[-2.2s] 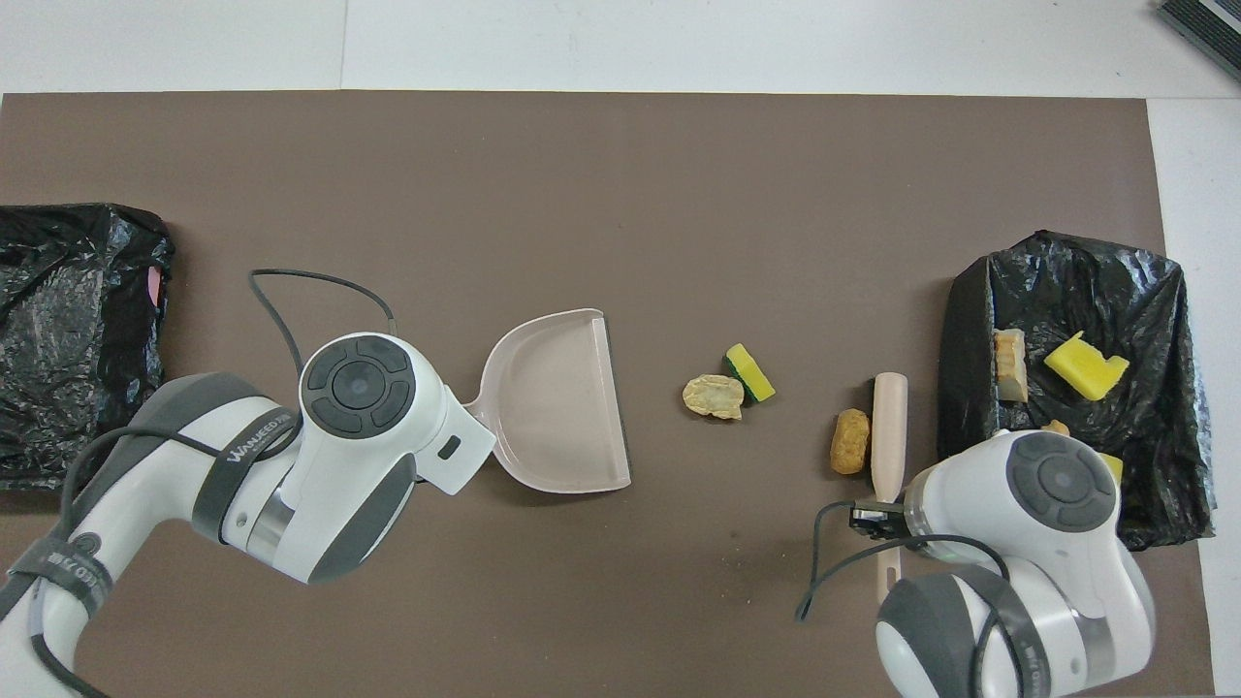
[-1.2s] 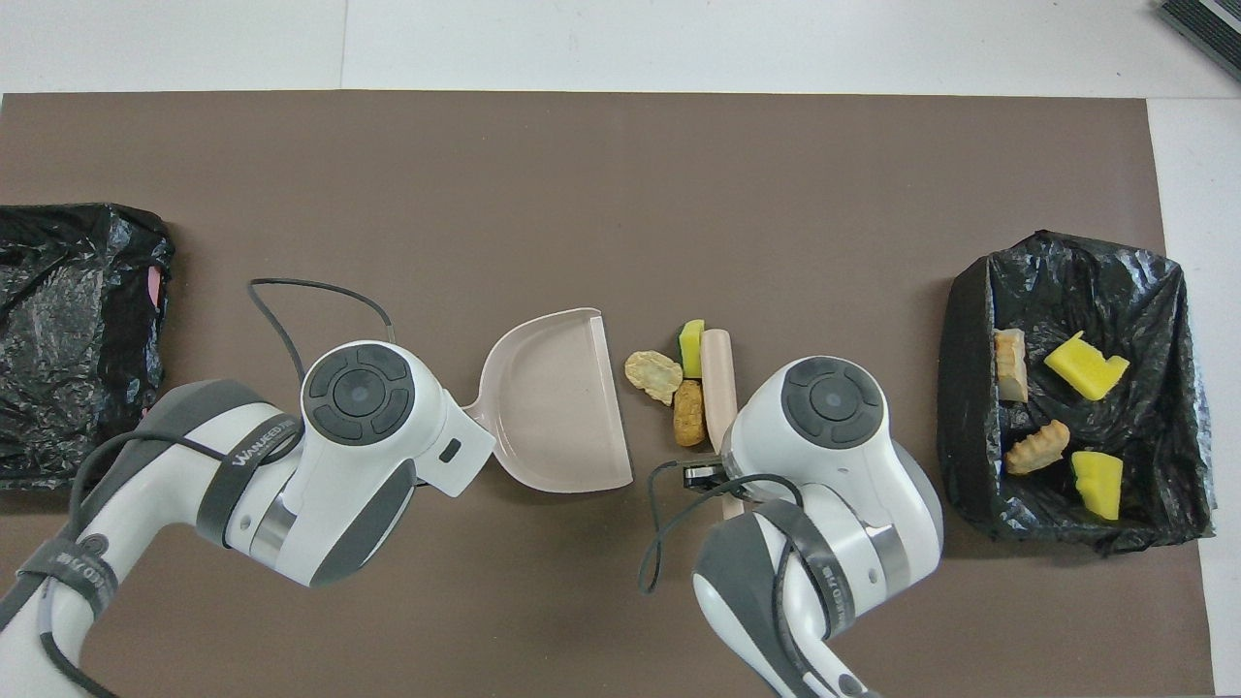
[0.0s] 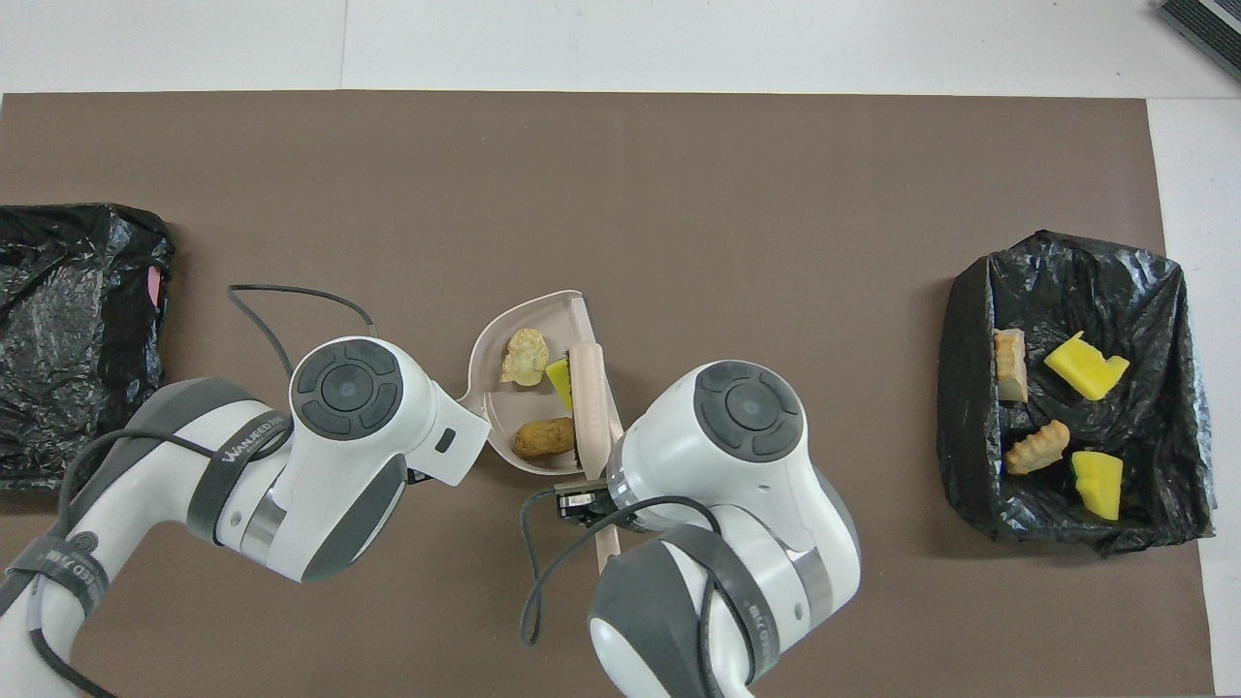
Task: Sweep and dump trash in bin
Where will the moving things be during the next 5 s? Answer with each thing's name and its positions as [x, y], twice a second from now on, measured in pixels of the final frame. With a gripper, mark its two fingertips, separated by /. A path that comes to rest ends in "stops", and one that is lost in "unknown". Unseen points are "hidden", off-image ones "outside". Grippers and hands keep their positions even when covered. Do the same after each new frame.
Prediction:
beige dustpan: [522, 390] [493, 359] [494, 360] [520, 382] [520, 390] [519, 390] [512, 385] [484, 362] [371, 315] [181, 271] [49, 300]
beige hand brush: [597, 458] [674, 462] [704, 491] [711, 495] [721, 451] [676, 448] [634, 464] [676, 458] [655, 486] [592, 547] [557, 574]
brown nugget: [545, 438] [527, 397] [530, 399] [553, 429] [553, 436] [551, 436] [544, 428] [523, 397] [426, 342] [255, 288] [79, 308]
pale pastry piece: [524, 357] [475, 332] [480, 332] [512, 353] [512, 361] [511, 360] [502, 354] [469, 331] [352, 287] [158, 250] hidden
yellow-green sponge piece: [562, 382] [578, 345] [581, 345] [611, 380] [613, 386] [597, 389] [543, 390] [515, 358] [407, 303] [223, 252] [59, 275]
robot's left gripper: [419, 433]/[413, 409] [393, 421]/[382, 399] [395, 422]/[385, 400] [415, 433]/[408, 409] [414, 439]/[407, 415] [414, 439]/[407, 415] [410, 437]/[403, 413] [382, 425]/[369, 403] [273, 391]/[254, 371] [79, 384]/[50, 369] outside
robot's right gripper: [614, 514]/[593, 515] [696, 525]/[674, 528] [733, 555]/[710, 559] [743, 559]/[721, 564] [758, 494]/[739, 499] [700, 493]/[681, 499] [656, 514]/[638, 519] [704, 506]/[684, 509] [668, 549]/[647, 551] [607, 615]/[585, 617] [564, 638]/[543, 639]

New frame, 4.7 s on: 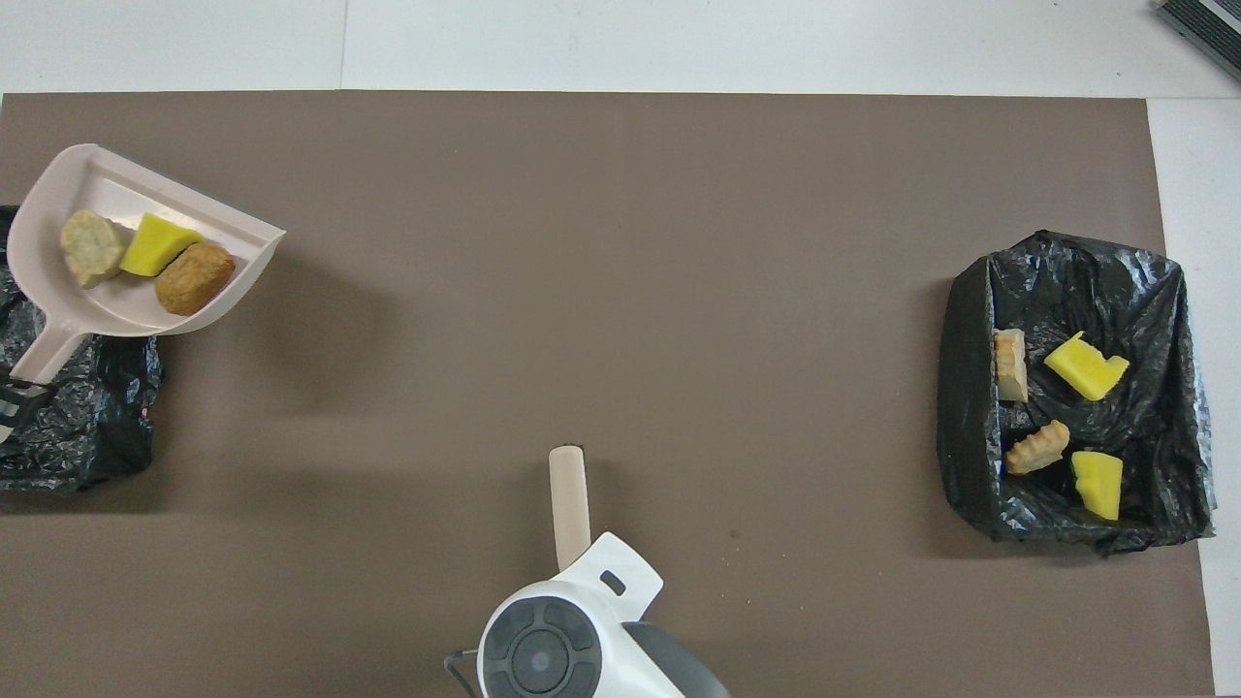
beige dustpan: [116, 266] [10, 320] hidden hidden hidden hidden hidden hidden [6, 283] [28, 260] [226, 243]
beige hand brush: [574, 566] [547, 578] [534, 579] [531, 578] [531, 578] [531, 578] [540, 578] stops
brown nugget: [194, 277] [12, 326] hidden hidden hidden [16, 380] [16, 365] stops
pale pastry piece: [91, 246] hidden hidden hidden [47, 285] [47, 285] [47, 285] [47, 285] [47, 285] hidden hidden
yellow-green sponge piece: [157, 244] [2, 293] hidden hidden hidden hidden hidden hidden hidden hidden hidden
robot's left gripper: [3, 401]/outside outside outside outside outside outside outside outside outside outside [313, 353]/[280, 349]
robot's right gripper: [581, 631]/[560, 633] [560, 633]/[540, 634] [548, 633]/[527, 634] [548, 630]/[527, 632] [548, 630]/[527, 632] [555, 629]/[519, 632] [572, 623]/[492, 628] [650, 551]/[559, 568] [768, 438]/[672, 469] [933, 353]/[835, 388] [1090, 324]/[983, 340]

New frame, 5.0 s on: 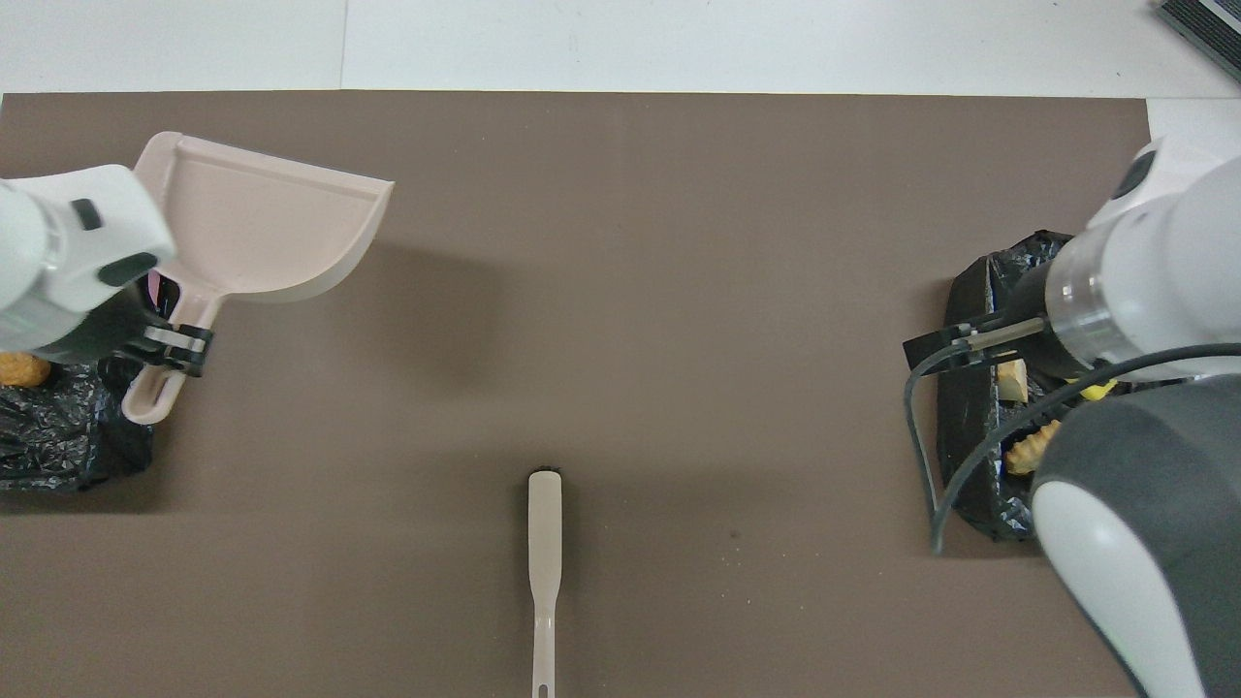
beige dustpan: [246, 242] [368, 232] [521, 261] [554, 282] stops
robot's left gripper: [330, 353]/[297, 349] [465, 345]/[436, 343] [559, 364]/[534, 362] [556, 377]/[532, 376] [571, 376]/[524, 375] [493, 312]/[417, 322] [343, 304]/[257, 320] [207, 319]/[106, 330] [126, 330]/[8, 342] [101, 341]/outside [105, 355]/outside
robot's right gripper: [1101, 323]/[993, 338] [1198, 322]/[1088, 328] outside/[1144, 338] outside/[1139, 338] outside/[1142, 338] outside/[1134, 338] outside/[1135, 355] stops

